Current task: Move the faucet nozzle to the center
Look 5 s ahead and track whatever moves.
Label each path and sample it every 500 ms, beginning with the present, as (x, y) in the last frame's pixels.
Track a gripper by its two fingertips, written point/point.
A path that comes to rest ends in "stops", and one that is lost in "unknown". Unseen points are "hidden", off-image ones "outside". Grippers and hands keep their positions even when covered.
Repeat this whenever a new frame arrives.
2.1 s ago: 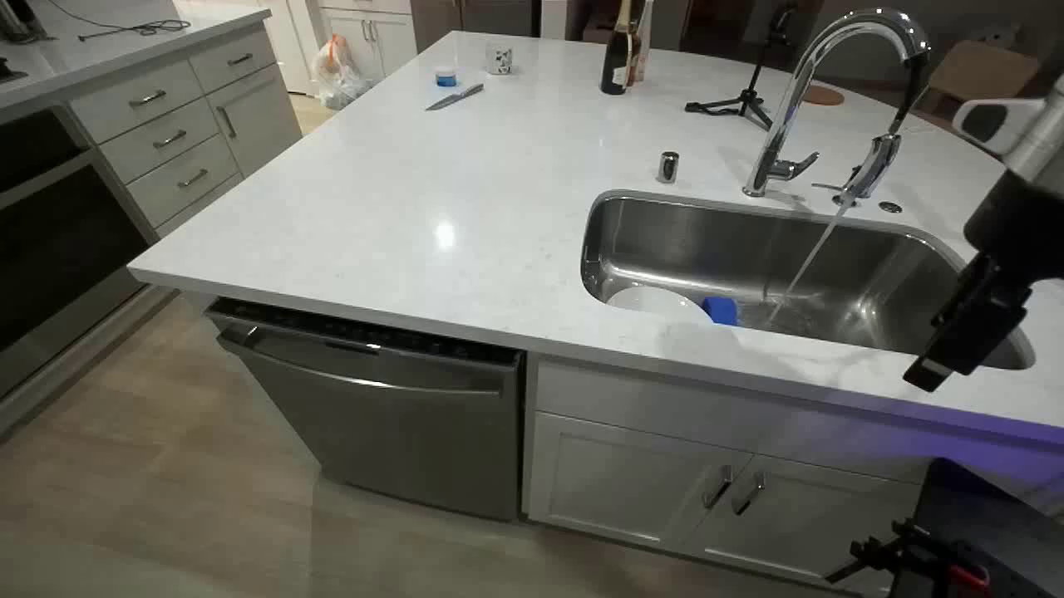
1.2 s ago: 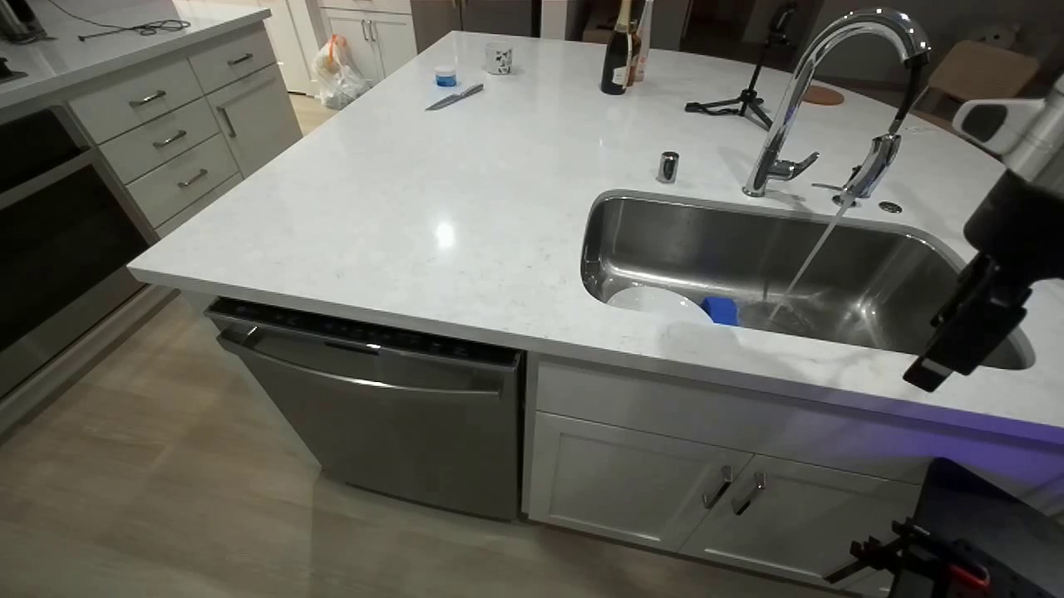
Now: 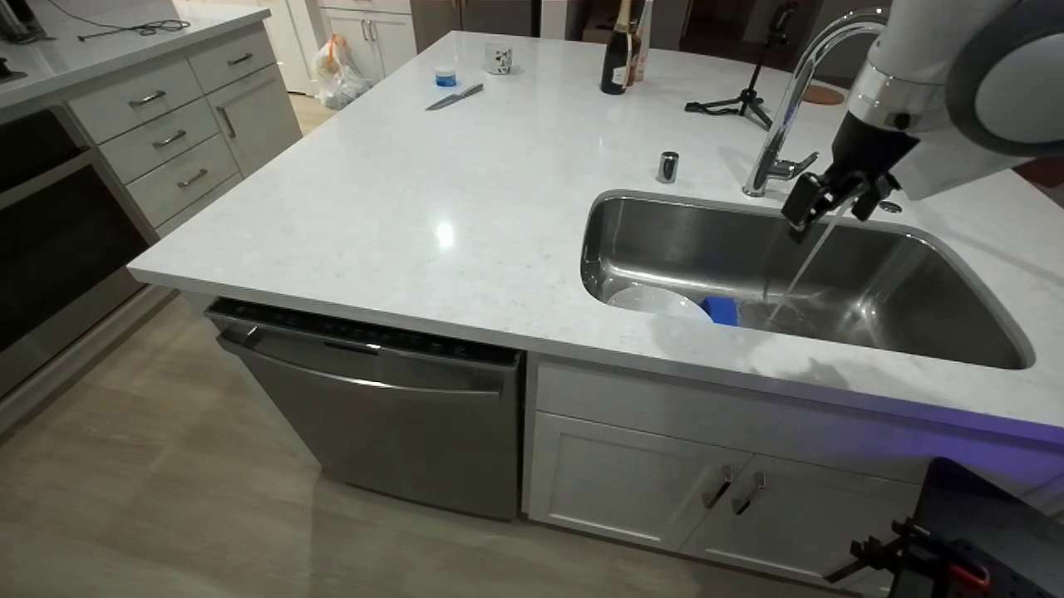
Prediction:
gripper: (854, 218)/(798, 240) (868, 165)/(802, 182) (918, 126)/(843, 144) (951, 118)/(874, 133) (947, 102)/(869, 114) (954, 72)/(879, 78) (983, 51)/(907, 64) (998, 36)/(927, 57) (982, 30)/(918, 53) (954, 43)/(895, 58) (932, 54)/(895, 62)

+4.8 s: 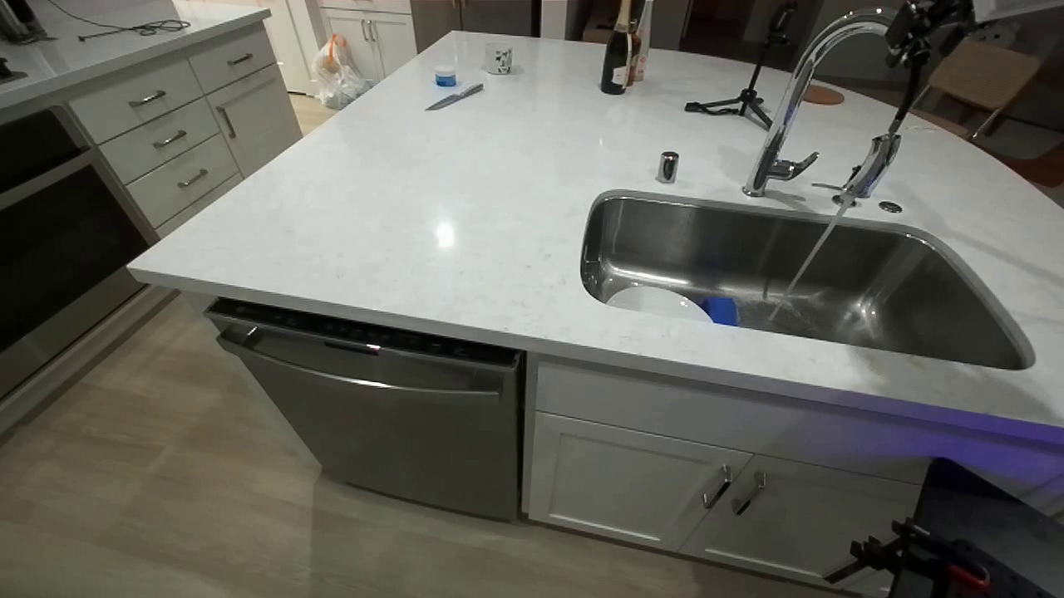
chrome faucet spout with nozzle: (841, 95) (841, 95) (841, 95) (840, 95) (826, 96) (817, 96) (814, 96) (810, 96) (804, 96) stops
gripper: (941, 51)/(891, 62) (924, 56)/(901, 62) (924, 56)/(900, 62) (921, 57)/(897, 62) (898, 59)/(875, 65) (873, 61)/(850, 65) (871, 61)/(849, 65) (861, 61)/(838, 65) (853, 61)/(831, 64) (822, 95)/(778, 102) (834, 81)/(781, 92)

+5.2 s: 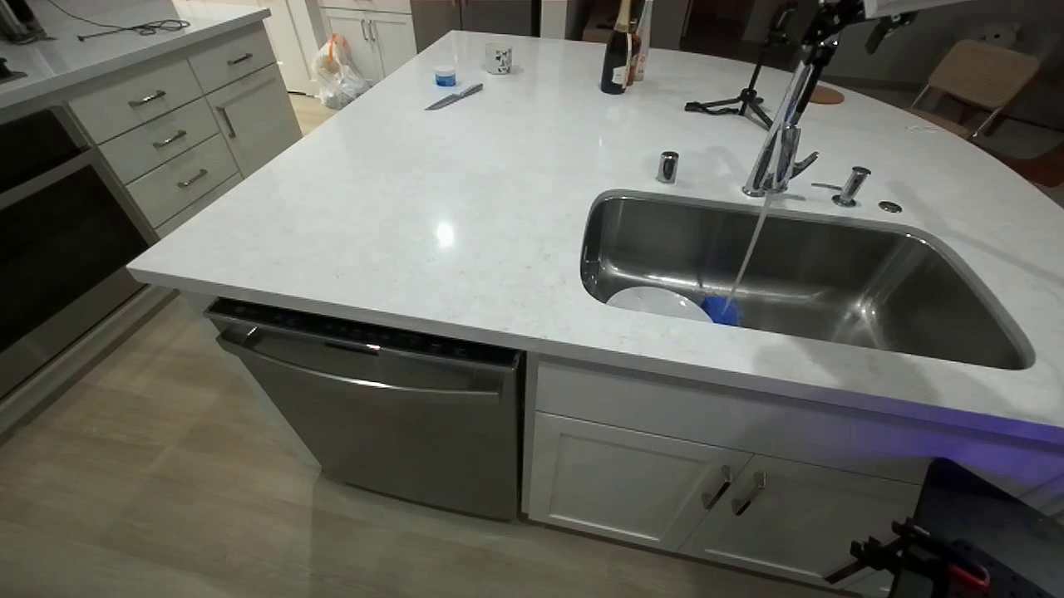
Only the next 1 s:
gripper: (868, 47)/(810, 59) outside outside

